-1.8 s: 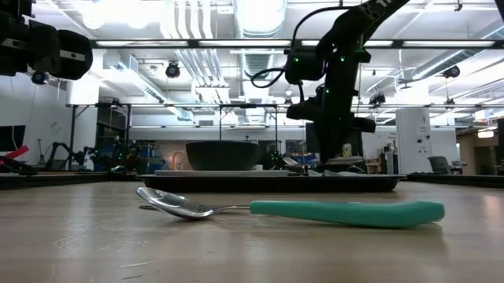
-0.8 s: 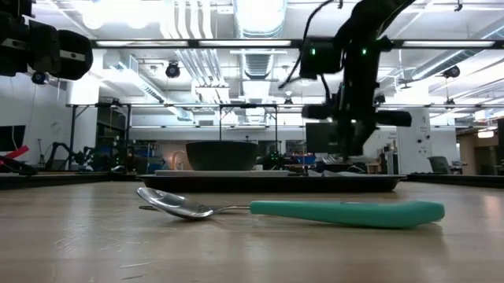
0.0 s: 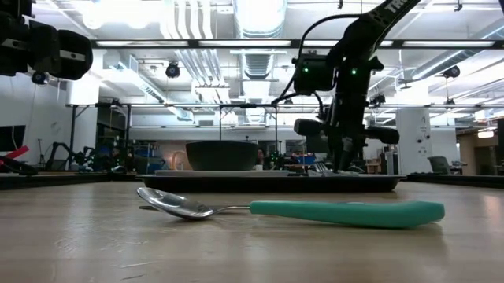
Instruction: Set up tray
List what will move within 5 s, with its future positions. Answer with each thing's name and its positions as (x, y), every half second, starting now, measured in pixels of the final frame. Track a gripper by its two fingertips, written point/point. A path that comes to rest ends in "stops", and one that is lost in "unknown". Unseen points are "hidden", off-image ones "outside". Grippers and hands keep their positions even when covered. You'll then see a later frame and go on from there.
spoon with teal handle: (291, 209) (291, 209) (291, 209) (291, 209) (291, 209) (291, 209) (291, 209) (291, 209) (296, 209) (269, 180) (273, 148)
robot's right gripper: (336, 175)/(337, 175) (343, 181)/(344, 181) (336, 177)/(346, 178) (304, 153)/(313, 155) (278, 117)/(284, 123) (296, 71)/(299, 83) (300, 106)/(302, 116) (280, 168)/(282, 170) (287, 218)/(289, 217) (269, 207)/(271, 207) (253, 147)/(256, 148)

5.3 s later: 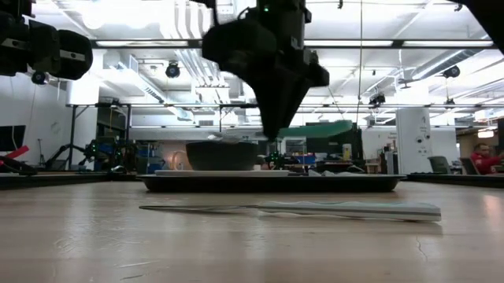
spoon with teal handle: (280, 132) (297, 122) (319, 150) (319, 164) (322, 171) stops
robot's right gripper: (272, 139)/(275, 139) (301, 131)/(304, 131) (319, 157)/(322, 157) (314, 165)/(317, 165) (323, 183)/(326, 183) (323, 183)/(332, 184) (320, 169)/(328, 169) (310, 164)/(317, 165) (309, 149)/(313, 151) (302, 191)/(305, 193) (285, 219)/(289, 219)

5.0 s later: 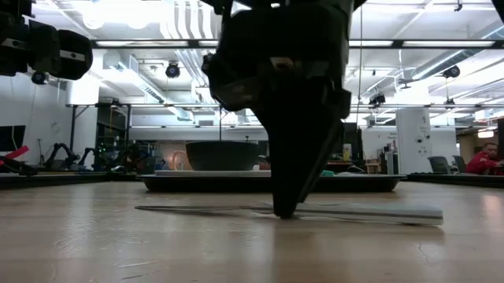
knife with white handle: (289, 211) (300, 194) (322, 130) (346, 134) (348, 156) (359, 173) hidden hidden hidden hidden hidden
robot's right gripper: (283, 218)/(287, 218) (285, 204)/(286, 204) (312, 115)/(312, 115) (349, 133)/(350, 133) (349, 160)/(350, 160) (362, 178)/(363, 178) (361, 183)/(363, 183) (361, 173)/(371, 172) (328, 145)/(338, 145) (271, 123)/(278, 123) (277, 68)/(277, 71)

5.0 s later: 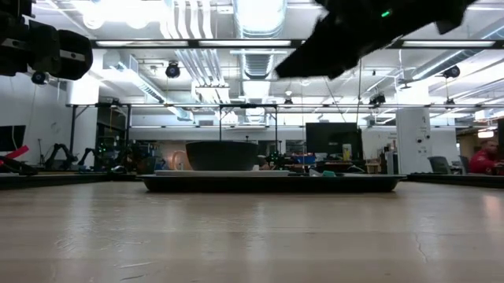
robot's right gripper: (274, 75)/(275, 78) (320, 45)/(316, 49) (365, 25)/(359, 28) (408, 9)/(398, 13) (434, 11)/(423, 16) (443, 42)/(431, 45) (441, 56)/(428, 59) stops

